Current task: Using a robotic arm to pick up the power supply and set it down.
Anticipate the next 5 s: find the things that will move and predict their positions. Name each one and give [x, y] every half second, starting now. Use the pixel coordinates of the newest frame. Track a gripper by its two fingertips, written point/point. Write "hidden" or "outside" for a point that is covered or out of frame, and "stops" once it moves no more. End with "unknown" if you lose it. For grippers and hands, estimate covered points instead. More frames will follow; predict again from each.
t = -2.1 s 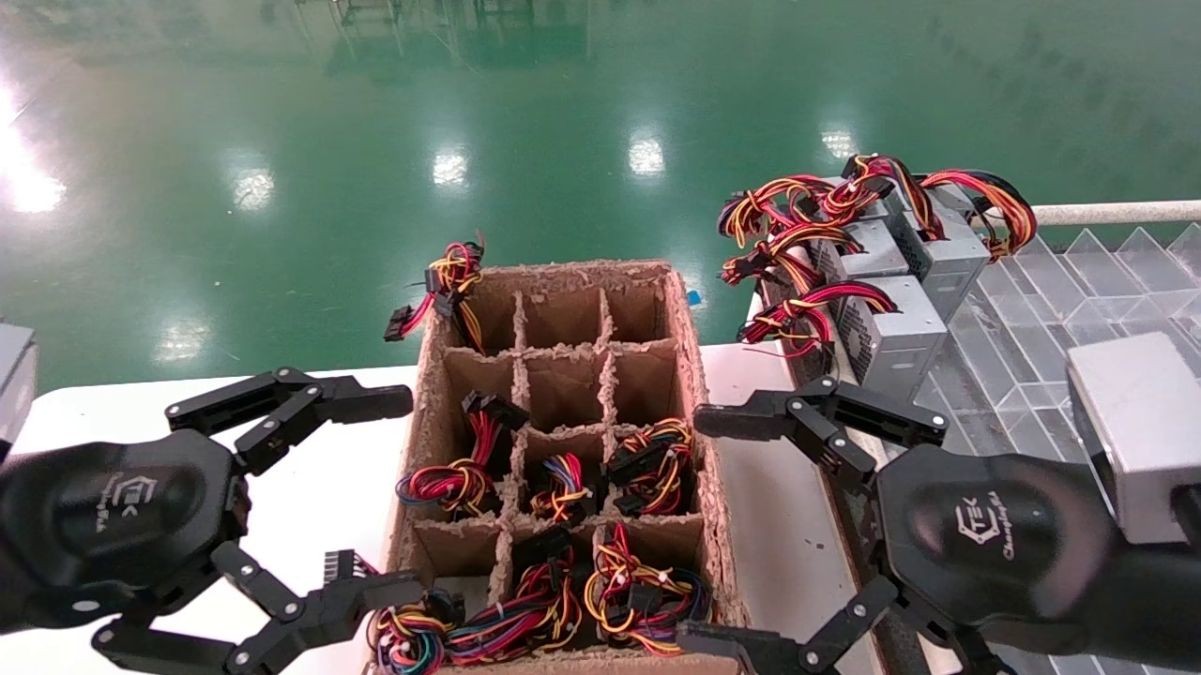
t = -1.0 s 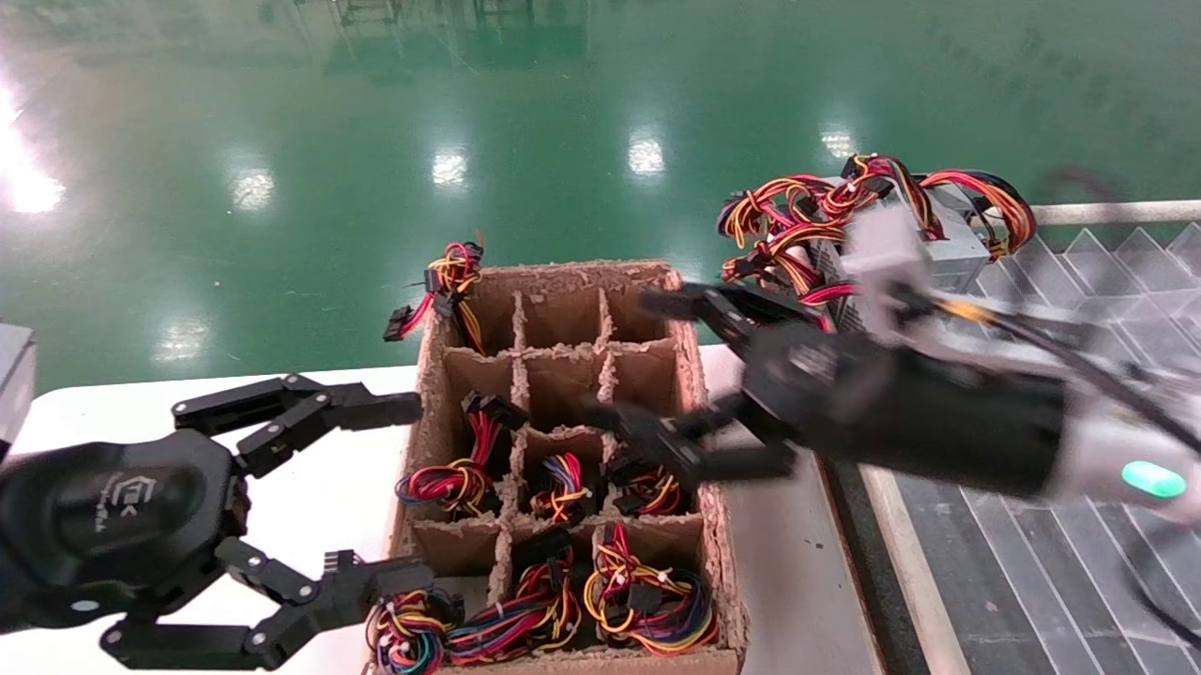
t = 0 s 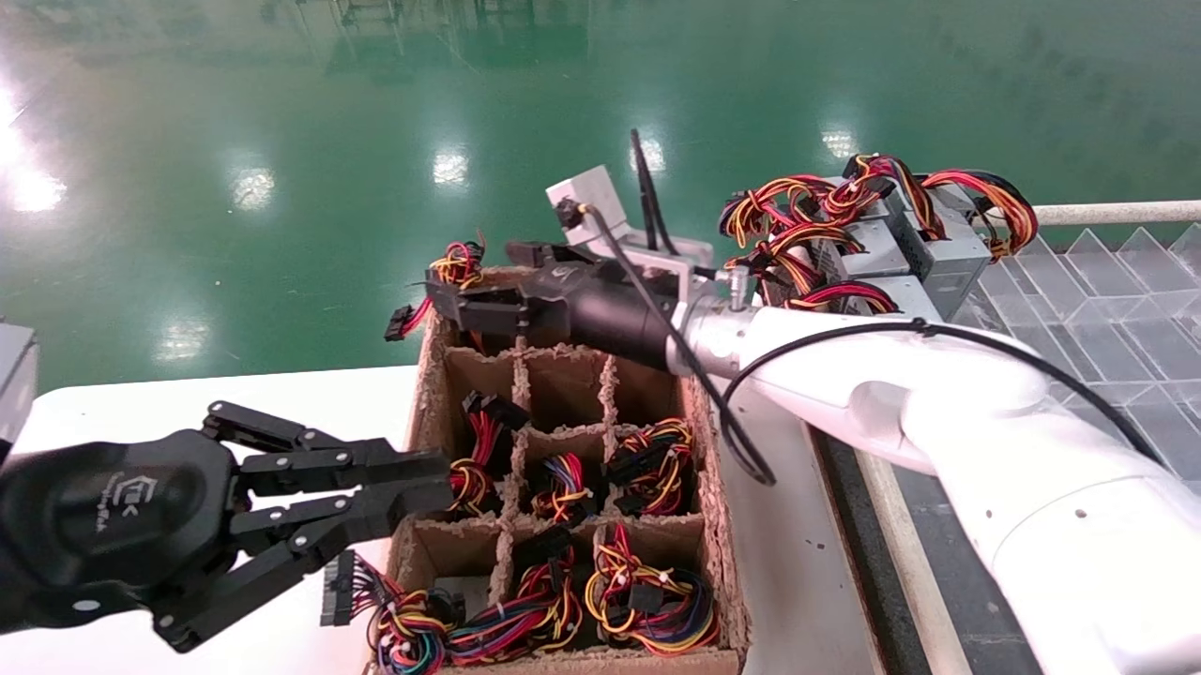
grey power supply with coloured cables: [467, 337] [467, 337] [467, 337] [471, 332] [479, 318] [482, 165] [634, 112] [911, 128] [1079, 167] [1052, 230] [1025, 292]
robot's right gripper: [455, 312]/[514, 275] [440, 310]/[500, 281] [441, 298]/[485, 283] [450, 289]/[467, 284] [465, 219]/[474, 217] outside outside outside outside [1193, 99]/outside [1178, 123]/[1188, 122]

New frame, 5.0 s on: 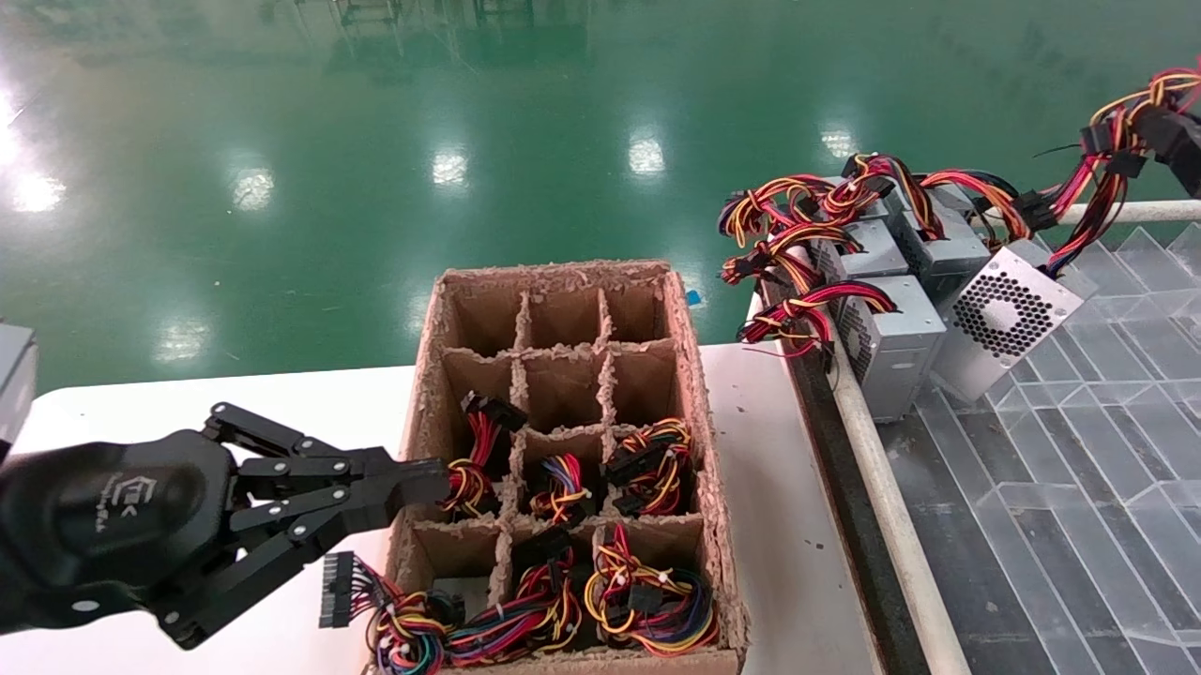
grey power supply with coloured cables: [1025, 292] [1023, 288] [981, 296] stops
robot's left gripper: [451, 482]/[450, 474] [451, 482]/[450, 474] [451, 482]/[450, 474] [451, 482]/[450, 474] [451, 482]/[450, 474] [451, 482]/[450, 474] [451, 482]/[450, 474] [451, 487]/[449, 469] [448, 517]/[442, 444] [431, 560]/[424, 414] [419, 581]/[412, 403]
robot's right gripper: [1178, 123]/[1188, 122] [1128, 146]/[1138, 145] [1049, 169]/[1057, 168] [1017, 187]/[1032, 185] [1013, 177]/[1055, 171] [971, 139]/[1043, 113] [878, 161]/[950, 110] [791, 261]/[846, 178] [735, 451]/[764, 323] [728, 656]/[729, 479] [729, 662]/[729, 484]

